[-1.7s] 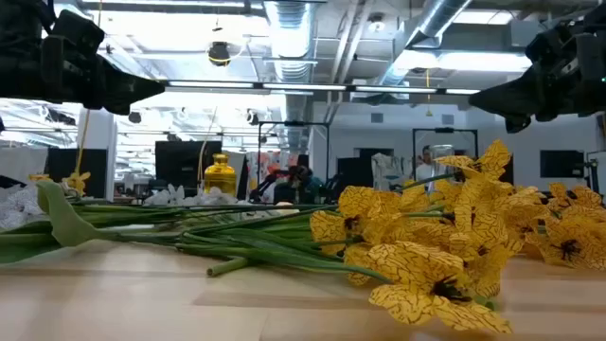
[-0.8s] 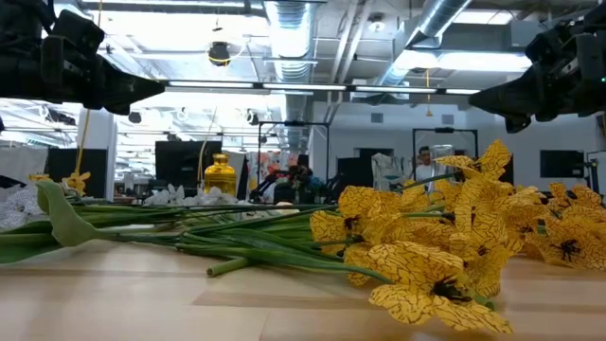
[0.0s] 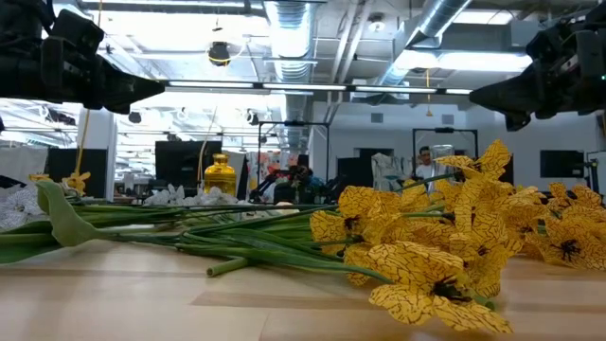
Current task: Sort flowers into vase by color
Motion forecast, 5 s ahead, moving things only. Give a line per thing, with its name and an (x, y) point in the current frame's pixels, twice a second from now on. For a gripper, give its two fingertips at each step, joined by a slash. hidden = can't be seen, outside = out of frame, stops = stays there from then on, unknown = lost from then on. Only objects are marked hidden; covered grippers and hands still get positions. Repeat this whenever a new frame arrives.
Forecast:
yellow flower bunch: (555, 226) (555, 226) (555, 226) (555, 226) (555, 226) (555, 226) (555, 226) (555, 226) (555, 226) (555, 222) (557, 212)
robot's right gripper: (468, 100)/(467, 101) (469, 89)/(465, 102) (472, 71)/(463, 108) (466, 39)/(464, 76) (455, 101)/(484, 125) (468, 176)/(517, 182) (466, 211)/(518, 212) (460, 226)/(509, 225) (461, 231)/(502, 229) (478, 230)/(486, 230) (459, 215)/(465, 215)

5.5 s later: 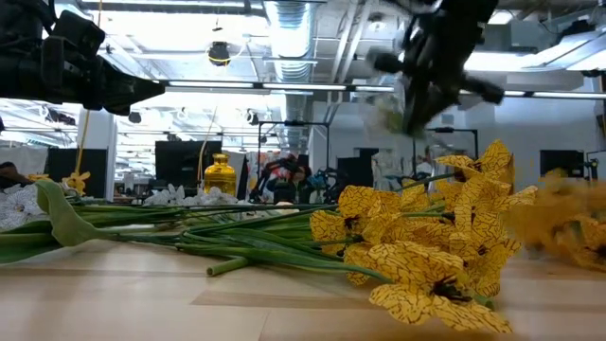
white flower bunch: (398, 127) (407, 71) (409, 50) (406, 51) (407, 58) (413, 72) (419, 84) (419, 86) (420, 88) (422, 94) (424, 101)
robot's right gripper: (405, 130)/(409, 131) (415, 60)/(418, 60) (393, 58)/(396, 58) (389, 66)/(391, 66) (410, 69)/(412, 70) (417, 94)/(419, 95) (419, 106)/(422, 106) (419, 106)/(422, 106) (418, 106)/(423, 107) (415, 108)/(431, 109) (415, 111)/(433, 113)

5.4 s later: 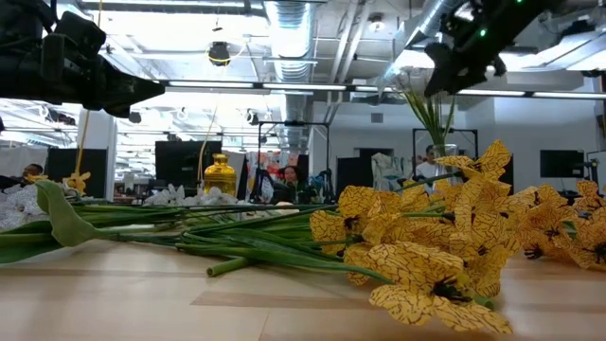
yellow flower bunch: (561, 225) (561, 225) (561, 225) (561, 225) (561, 225) (561, 225) (561, 225) (561, 225) (556, 225) (529, 196) (462, 116)
robot's left gripper: (162, 91)/(162, 91) (162, 91)/(162, 91) (162, 91)/(162, 91) (162, 91)/(162, 91) (162, 91)/(162, 91) (162, 91)/(162, 91) (162, 91)/(162, 91) (162, 91)/(162, 91) (162, 91)/(162, 91) (163, 88)/(163, 88) (162, 54)/(161, 53)
robot's right gripper: (423, 95)/(439, 95) (435, 76)/(447, 76) (447, 68)/(458, 71) (469, 49)/(465, 66) (516, 76)/(494, 93) outside/(554, 154) outside/(576, 202) outside/(586, 229) outside outside (536, 148)/(534, 148)

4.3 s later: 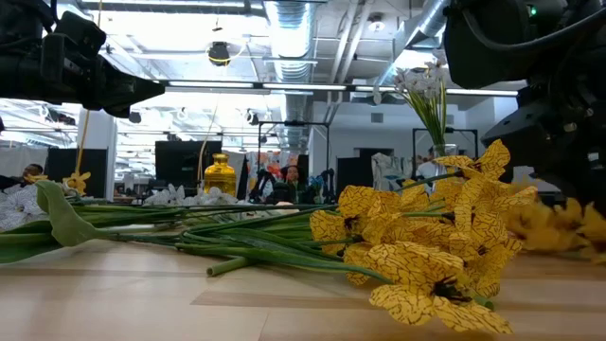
yellow flower bunch: (553, 224) (494, 153) (414, 59) (351, 19) (309, 16) (289, 22) (284, 23) (286, 23) (285, 22) (283, 21) (255, 9)
robot's left gripper: (162, 91)/(162, 91) (162, 64)/(162, 64) (163, 49)/(158, 39) (163, 47)/(156, 33) (179, 43)/(174, 29) (221, 50)/(221, 38) (267, 43)/(267, 31) (293, 39)/(295, 28) (298, 40)/(299, 34) (298, 39)/(298, 38) (272, 18)/(272, 17)
robot's right gripper: outside (583, 185)/(576, 184) (458, 99)/(457, 99) (346, 31)/(346, 32) (309, 46)/(310, 48) (282, 64)/(284, 65) (280, 57)/(281, 59) (280, 58)/(282, 59) (280, 58)/(282, 59) (277, 56)/(281, 59) (271, 48)/(282, 59)

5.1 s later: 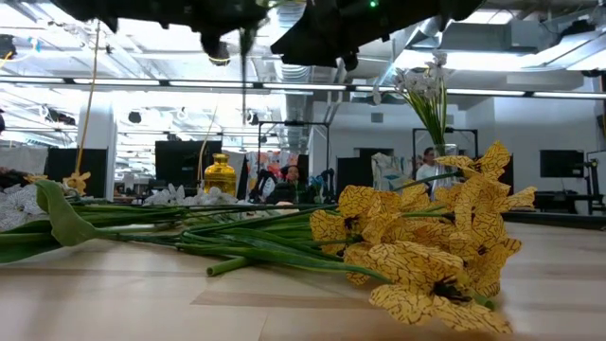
robot's left gripper: (260, 13)/(260, 12) outside outside outside outside outside outside outside outside outside outside

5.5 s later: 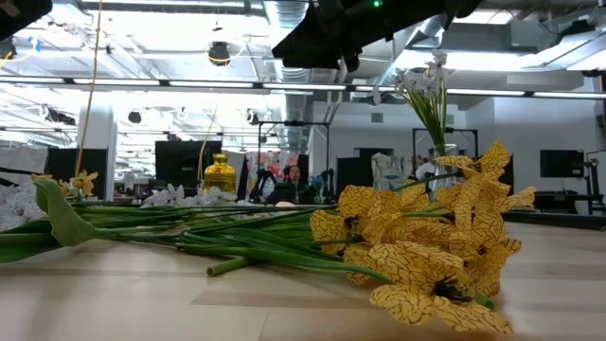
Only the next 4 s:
robot's right gripper: (273, 55)/(284, 65) (273, 54)/(284, 64) (273, 54)/(284, 65) (273, 54)/(284, 64) (235, 23)/(244, 44) (183, 14)/(197, 38) outside/(191, 17) outside/(192, 20) (188, 2)/(201, 24)

